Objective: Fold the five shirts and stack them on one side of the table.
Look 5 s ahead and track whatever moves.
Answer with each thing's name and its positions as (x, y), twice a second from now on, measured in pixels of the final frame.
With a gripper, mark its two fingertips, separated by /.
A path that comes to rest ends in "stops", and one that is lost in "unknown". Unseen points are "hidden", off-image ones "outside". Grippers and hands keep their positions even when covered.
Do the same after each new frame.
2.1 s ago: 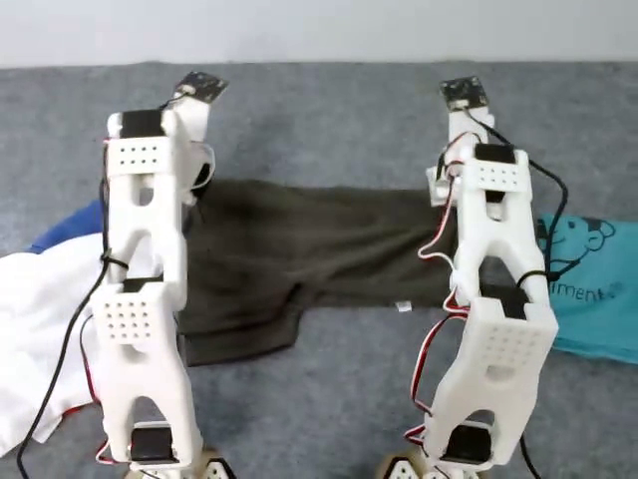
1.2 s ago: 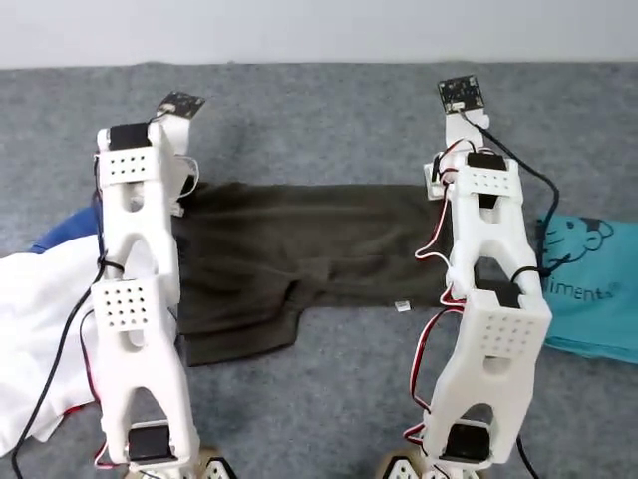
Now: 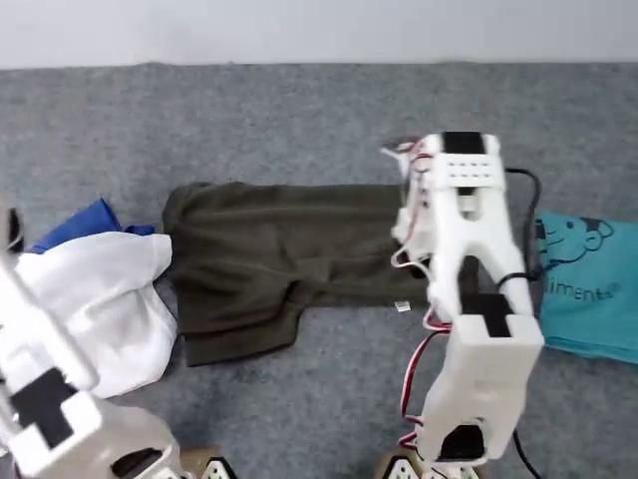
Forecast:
right gripper: (419, 273)/(437, 267) (293, 307)/(306, 293) (227, 320)/(239, 302) (205, 330)/(217, 311) (204, 328)/(211, 317) (210, 313)/(214, 307) (220, 295)/(224, 289) (214, 296)/(218, 290) (211, 300)/(218, 291) (218, 279)/(225, 270) (247, 235)/(253, 229)

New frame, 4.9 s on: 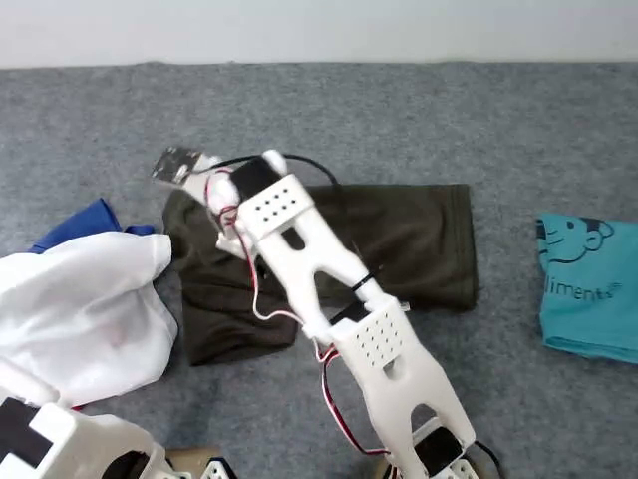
dark olive shirt: (305, 258) (305, 258) (305, 258) (305, 258) (305, 258) (305, 258) (304, 261) (306, 259) (310, 254) (314, 249) (315, 249)
right gripper: (245, 237)/(251, 231) (254, 229)/(260, 223) (271, 250)/(278, 242) (289, 263)/(299, 254) (251, 281)/(262, 267) (222, 365)/(232, 345) (231, 356)/(235, 350) (246, 332)/(250, 326) (248, 266)/(253, 260) (262, 230)/(269, 224) (265, 242)/(274, 234)

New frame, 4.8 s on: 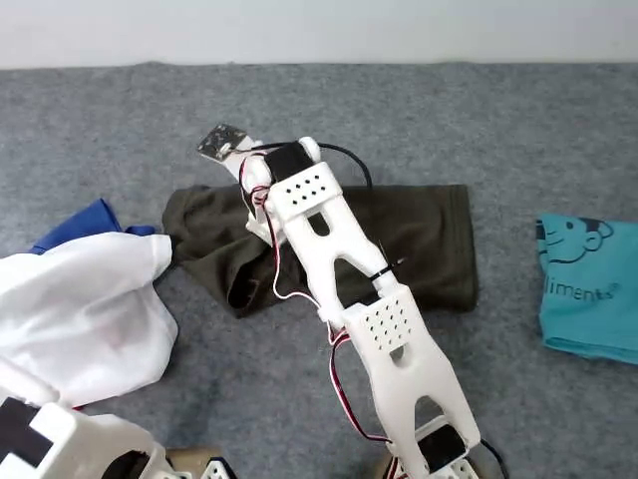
dark olive shirt: (316, 247) (313, 251) (309, 255) (306, 258) (305, 261) (309, 257) (316, 249) stops
right gripper: (272, 222)/(281, 215) (255, 273)/(264, 262) (237, 324)/(247, 310) (219, 375)/(229, 357) (231, 365)/(237, 354) (238, 322)/(242, 317) (248, 267)/(253, 262) (269, 263)/(275, 257) (283, 254)/(291, 248) (270, 228)/(279, 221) (258, 203)/(268, 195)

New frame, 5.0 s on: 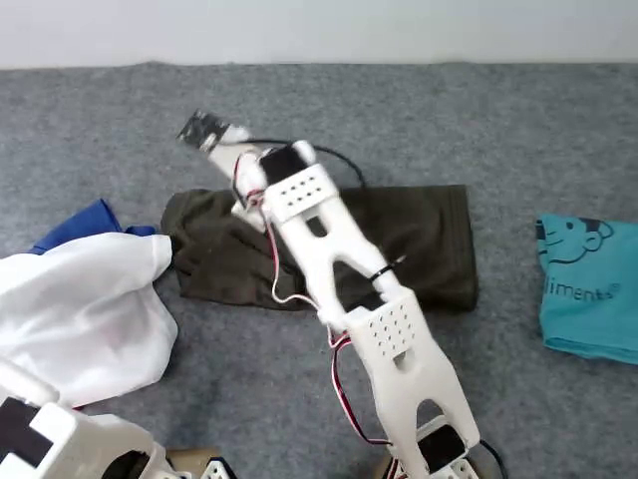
dark olive shirt: (318, 249) (318, 249) (318, 249) (318, 249) (318, 249) (327, 250) (356, 255) (364, 258) (336, 253) (323, 251) (311, 249)
right gripper: (258, 203)/(268, 195) (232, 230)/(241, 221) (336, 224)/(352, 218) (423, 241)/(446, 237) (438, 248)/(450, 247) (457, 255)/(463, 255) (485, 261)/(491, 263) (457, 252)/(463, 253) (370, 228)/(376, 225) (330, 216)/(336, 212) (289, 204)/(295, 200)

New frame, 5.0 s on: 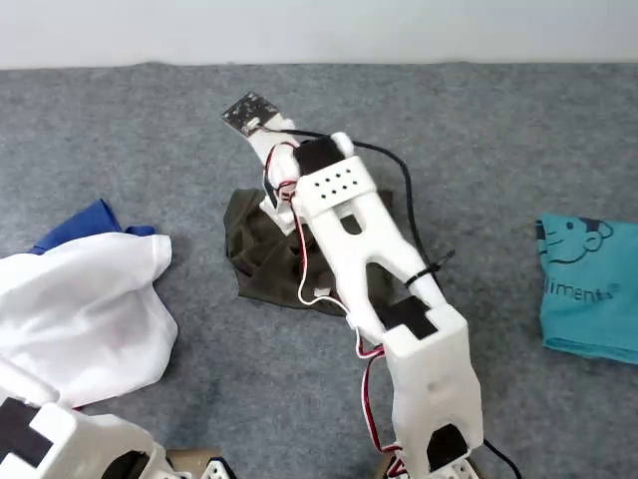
right gripper: (289, 204)/(295, 200) (261, 221)/(275, 210) (315, 218)/(330, 210) (257, 275)/(269, 262) (258, 262)/(267, 253) (251, 283)/(258, 276) (265, 293)/(272, 286) (316, 262)/(324, 256) (366, 230)/(375, 226) (318, 212)/(329, 206) (339, 269)/(355, 262)

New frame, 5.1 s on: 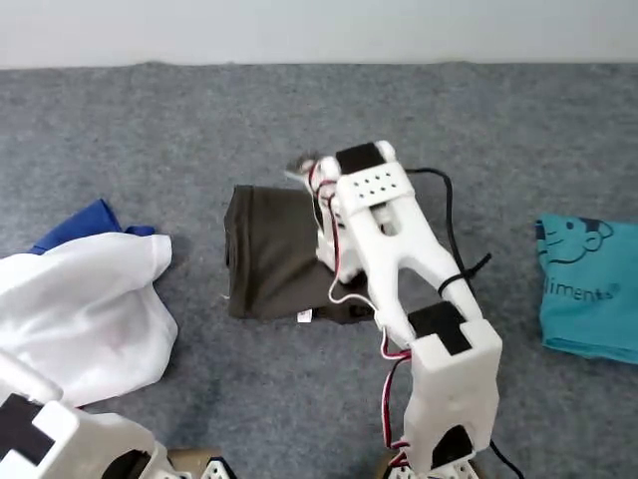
dark olive shirt: (306, 254) (307, 255) (307, 255) (308, 256) (310, 257) (319, 256) (338, 252) (357, 248) stops
right gripper: (348, 283)/(365, 276) (355, 310)/(375, 302) (351, 283)/(376, 273) (341, 291)/(373, 277) (344, 301)/(373, 286) (365, 289)/(376, 282) (395, 267)/(407, 257) (426, 245)/(438, 232) (399, 232)/(425, 227) (374, 222)/(404, 234) (375, 227)/(394, 236)

